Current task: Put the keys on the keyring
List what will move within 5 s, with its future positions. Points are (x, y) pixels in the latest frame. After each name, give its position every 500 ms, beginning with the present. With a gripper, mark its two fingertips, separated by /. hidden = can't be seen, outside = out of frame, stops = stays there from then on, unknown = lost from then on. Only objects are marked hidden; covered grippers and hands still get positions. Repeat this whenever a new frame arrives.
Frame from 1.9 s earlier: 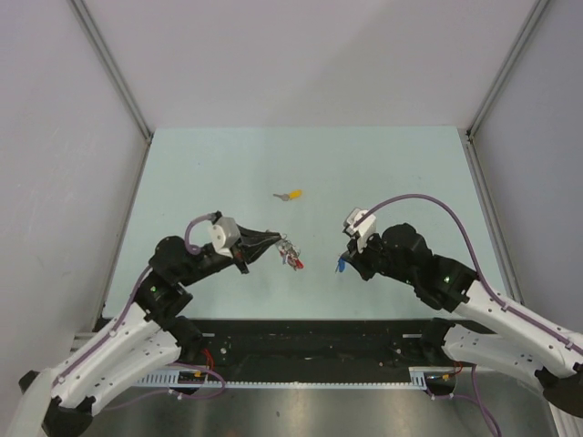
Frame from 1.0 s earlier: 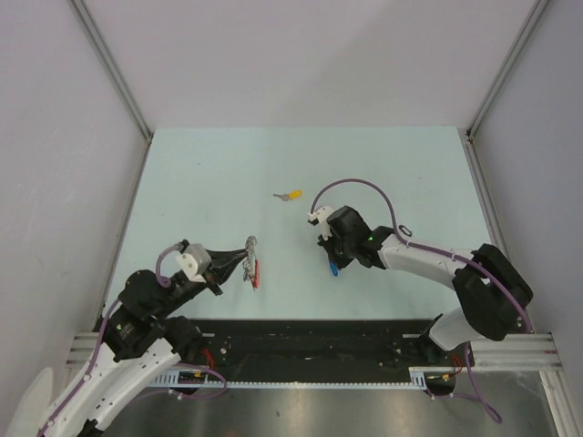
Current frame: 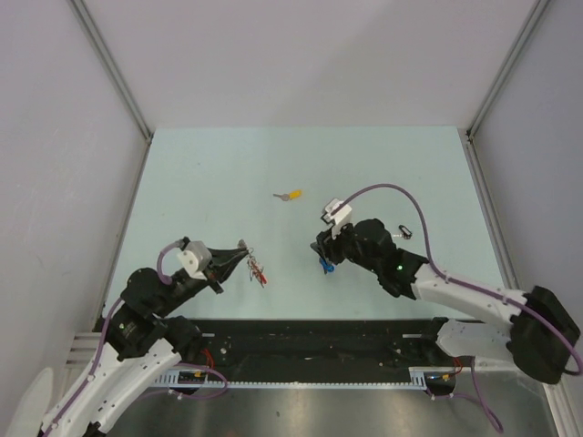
metal keyring with red tag: (252, 262) (261, 263) (266, 265) (269, 265) (271, 264) (295, 240) (298, 245) (298, 254) (297, 263) stops
robot's left gripper: (248, 249)/(248, 249) (258, 250)/(258, 250) (263, 251)/(263, 251) (265, 252)/(265, 252) (266, 252)/(266, 252) (278, 224)/(285, 244) (278, 212)/(283, 234) (282, 217)/(286, 238) (290, 240)/(291, 251) (292, 245)/(293, 253) (294, 253)/(295, 258)
robot's right gripper: (311, 245)/(322, 234) (277, 255)/(287, 240) (268, 251)/(278, 238) (266, 251)/(276, 238) (271, 249)/(271, 249) (300, 225)/(300, 225) (306, 231)/(306, 231) (303, 245)/(303, 245) (298, 251)/(298, 251) stops

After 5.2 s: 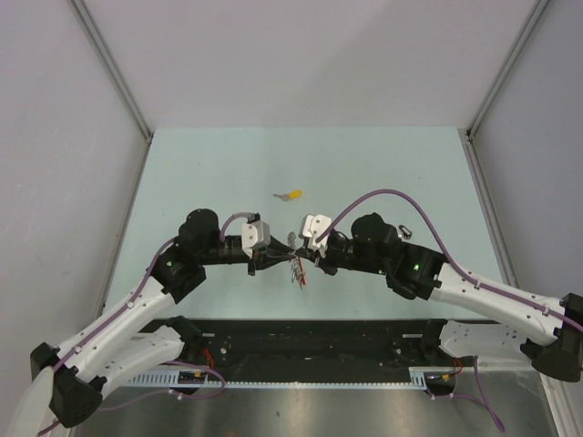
metal keyring with red tag: (296, 259) (291, 262) (292, 260) (293, 259) (293, 256) (286, 261) (282, 264) (277, 263) stops
robot's left gripper: (294, 252)/(295, 256) (293, 249)/(293, 251) (293, 248)/(293, 250) (293, 249)/(293, 249) (292, 249)/(292, 249) (283, 252)/(283, 252) (276, 255)/(276, 255) stops
robot's right gripper: (296, 252)/(296, 252) (294, 250)/(294, 250) (293, 249)/(293, 249) (294, 249)/(294, 249) (302, 245)/(316, 225) (324, 234)/(344, 220) (322, 255)/(333, 247) (318, 255)/(323, 252) stops

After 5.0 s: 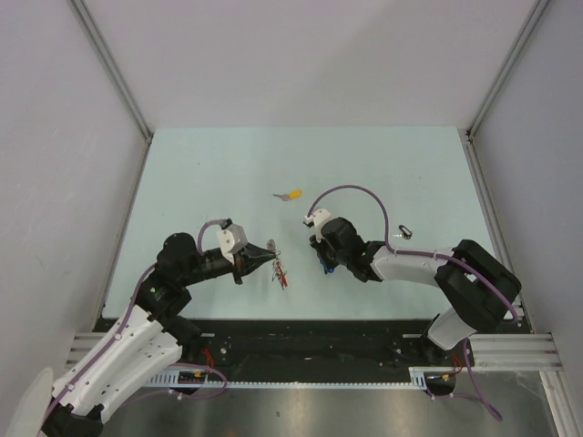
metal keyring with red tag: (277, 264) (278, 264) (278, 264) (279, 263) (290, 258) (301, 251) (302, 254) stops
key with blue tag: (326, 265) (325, 264) (323, 262) (323, 254) (326, 246) (326, 250) (315, 257) (312, 256) stops
robot's left gripper: (275, 254)/(275, 254) (275, 254)/(275, 254) (275, 255)/(275, 255) (277, 253)/(277, 253) (288, 245)/(288, 245) (300, 242)/(300, 242) (300, 246)/(300, 246) stops
robot's right gripper: (319, 255)/(322, 253) (322, 257)/(323, 257) (321, 256)/(322, 255) (322, 254)/(322, 254) (328, 238)/(328, 238) (326, 246)/(326, 246) (318, 250)/(318, 250) (312, 248)/(312, 248) stops

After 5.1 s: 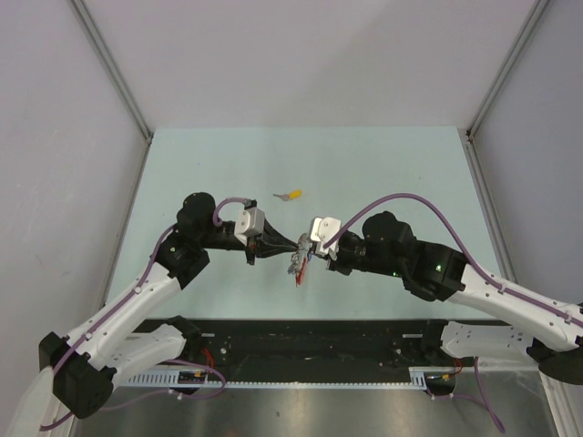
metal keyring with red tag: (300, 258) (300, 258) (300, 257) (300, 257) (301, 259) (300, 262) (300, 260) (291, 261) (271, 263) (270, 260) (267, 257)
key with blue tag: (309, 257) (308, 257) (308, 256) (309, 256) (309, 257) (309, 259) (313, 255) (326, 257) (337, 271) (326, 268) (325, 269)
robot's left gripper: (298, 247)/(298, 247) (298, 247)/(298, 247) (298, 248)/(298, 248) (299, 249)/(299, 249) (300, 251)/(300, 251) (300, 253)/(300, 253) (301, 249)/(301, 249) (290, 247)/(290, 247) (269, 252)/(269, 252) (266, 248)/(266, 248) (263, 244)/(263, 244)
robot's right gripper: (309, 250)/(309, 250) (309, 250)/(309, 250) (309, 250)/(309, 250) (309, 250)/(309, 250) (309, 250)/(309, 250) (304, 251)/(304, 251) (307, 244)/(307, 244) (327, 239)/(327, 239) (336, 263)/(336, 263) (319, 257)/(319, 257) (314, 251)/(327, 243)

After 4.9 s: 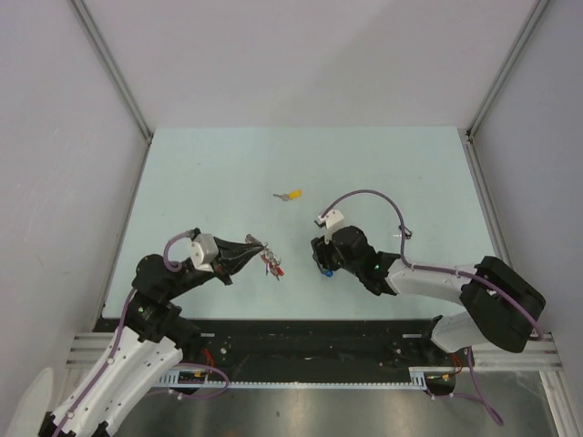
key with blue tag: (325, 269) (325, 269) (325, 269) (325, 269) (325, 269) (318, 262) (312, 254) hidden hidden hidden hidden
robot's right gripper: (314, 255)/(327, 247) (315, 248)/(329, 243) (317, 254)/(324, 253) (319, 261)/(324, 260) (320, 261)/(321, 261) (320, 256)/(320, 256) (320, 254)/(320, 254) (315, 262)/(315, 262) (312, 267)/(314, 266) stops

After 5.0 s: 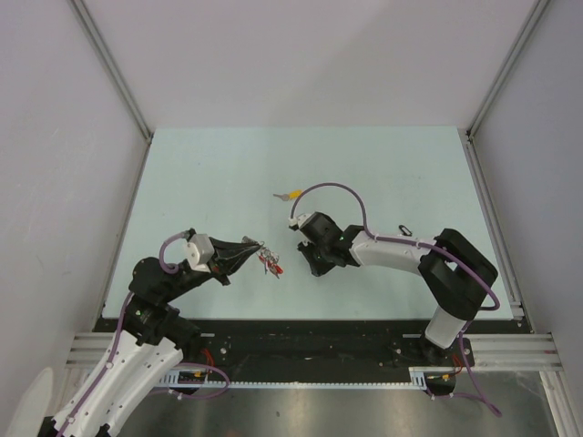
metal keyring with red tag: (265, 257) (265, 257) (265, 257) (265, 257) (265, 257) (265, 257) (265, 257) (265, 258) (271, 261) (286, 255) (297, 244)
key with blue tag: hidden hidden hidden hidden hidden hidden hidden hidden (312, 258) (321, 249) (320, 247)
robot's left gripper: (259, 244)/(259, 244) (259, 244)/(259, 244) (259, 244)/(259, 244) (259, 244)/(259, 244) (260, 244)/(260, 244) (260, 244)/(260, 244) (260, 244)/(260, 244) (260, 244)/(260, 244) (266, 248)/(266, 248) (285, 243)/(285, 243) (298, 233)/(298, 233)
robot's right gripper: (313, 270)/(316, 269) (311, 271)/(312, 270) (313, 271)/(314, 270) (314, 271)/(315, 270) (314, 272)/(316, 270) (315, 271)/(317, 269) (316, 270)/(317, 270) (317, 271)/(317, 271) (315, 253)/(315, 253) (329, 234)/(329, 234) (321, 241)/(321, 241)

